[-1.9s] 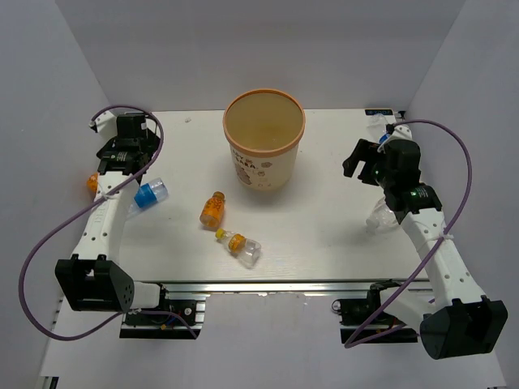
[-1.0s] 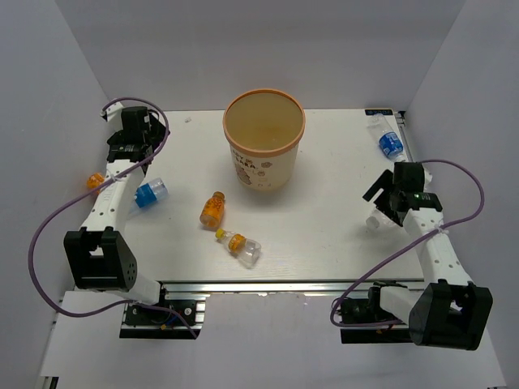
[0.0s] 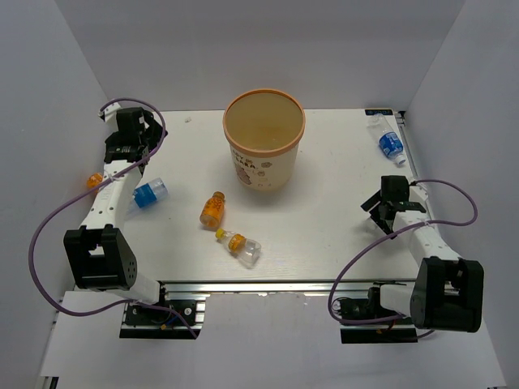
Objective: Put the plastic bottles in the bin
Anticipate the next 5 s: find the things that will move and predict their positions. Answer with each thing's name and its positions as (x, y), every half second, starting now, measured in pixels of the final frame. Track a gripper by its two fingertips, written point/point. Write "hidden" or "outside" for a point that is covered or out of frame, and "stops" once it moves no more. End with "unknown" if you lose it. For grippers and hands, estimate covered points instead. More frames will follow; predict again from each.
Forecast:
large clear bottle: (397, 201) (398, 200) (397, 189) (318, 103) (263, 93) hidden (277, 135) (277, 135) (277, 135) hidden hidden
clear bottle with yellow cap: (240, 246) (240, 246) (240, 246) (240, 246) (240, 246) (240, 246) (240, 246) (240, 246) (244, 235) (264, 140) (258, 139)
robot's left gripper: (138, 150)/(158, 131) (136, 151)/(155, 133) (132, 152)/(151, 133) (135, 153)/(154, 134) (139, 161)/(157, 141) (139, 162)/(157, 143) (148, 166)/(165, 146) (153, 187)/(169, 166) (155, 193)/(171, 172) (171, 195)/(188, 176) (176, 198)/(194, 180)
robot's right gripper: (370, 211)/(387, 229) (374, 216)/(382, 226) (375, 212)/(383, 222) (322, 145)/(335, 145) (265, 131)/(276, 125) (261, 131)/(284, 120) (234, 198)/(246, 172) (230, 247)/(241, 224) (247, 253)/(254, 241) (248, 175)/(262, 160) (259, 125)/(277, 112)

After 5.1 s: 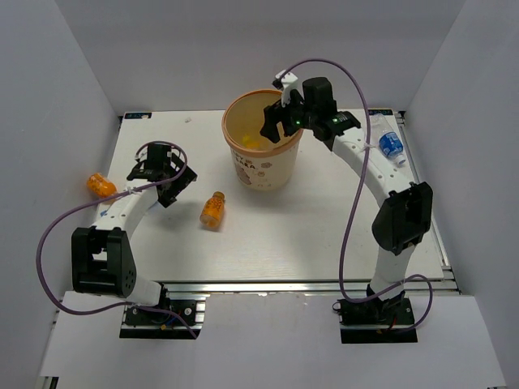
small orange bottle: (212, 211) (212, 211) (212, 211) (212, 211) (212, 210) (203, 198) (194, 81) (236, 114) (249, 142) (247, 148) (247, 148)
blue-label bottle with white cap: (388, 139) (388, 139) (388, 139) hidden (388, 139) (388, 139) (388, 139) (388, 139) (388, 139) (372, 123) (329, 70)
robot's left gripper: (176, 198)/(194, 180) (183, 196)/(202, 179) (185, 195)/(205, 179) (193, 209)/(216, 198) (201, 220)/(220, 213) (194, 209)/(210, 202) (188, 101)/(205, 92) (251, 110)/(273, 108) (239, 99)/(267, 95) (161, 150)/(183, 133) (150, 176)/(170, 157)
robot's right gripper: (261, 132)/(278, 118) (272, 127)/(284, 113) (273, 131)/(285, 119) (278, 118)/(293, 105) (324, 114)/(346, 108) (359, 129)/(380, 132) (375, 119)/(399, 116) (387, 118)/(409, 116) (380, 138)/(400, 137) (378, 146)/(392, 145) (361, 88)/(379, 82)

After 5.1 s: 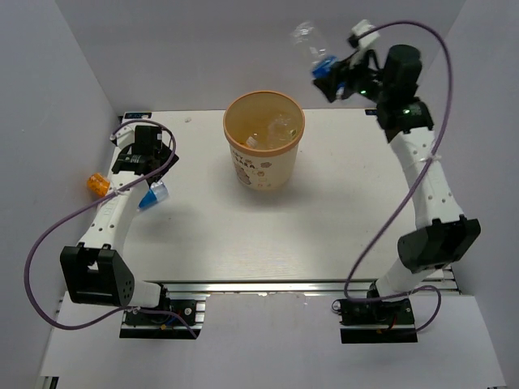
blue-label bottle with white cap: (319, 58) (254, 100) (255, 137) (269, 141) stops
blue-label bottle with blue cap: (139, 200) (139, 200) (139, 200) (139, 200) (139, 200) (140, 193) (167, 139) (237, 77) (247, 89) (259, 115) (259, 115)
robot's left gripper: (148, 182)/(168, 162) (144, 193)/(164, 173) (139, 201)/(157, 181) (132, 208)/(139, 183) (138, 209)/(139, 186) (137, 215)/(138, 199) (164, 128)/(172, 112) (240, 79)/(257, 71) (233, 89)/(260, 80) (226, 88)/(255, 78) (111, 147)/(130, 126)
robot's right gripper: (316, 80)/(332, 67) (242, 122)/(253, 110) (242, 122)/(257, 105) (282, 95)/(306, 75) (307, 112)/(333, 94) (315, 119)/(341, 103) (356, 132)/(385, 127) (352, 149)/(378, 149) stops

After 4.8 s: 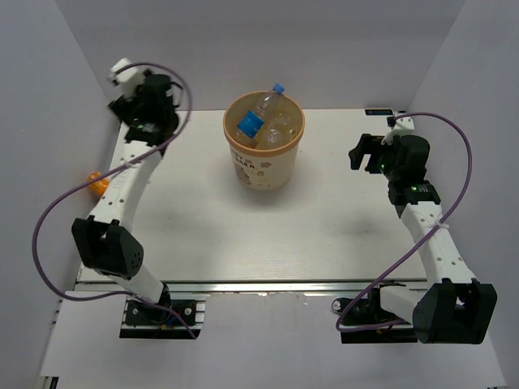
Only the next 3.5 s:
small orange bottle: (103, 187) hidden hidden (167, 111) (205, 104) (246, 109) (252, 129) (255, 140)
robot's left gripper: (131, 113)/(153, 93) (94, 193)/(110, 173) (97, 201)/(113, 184) (107, 177)/(119, 163) (209, 94)/(228, 88) (234, 116)/(260, 110) (208, 102)/(236, 92) (125, 171)/(145, 150)

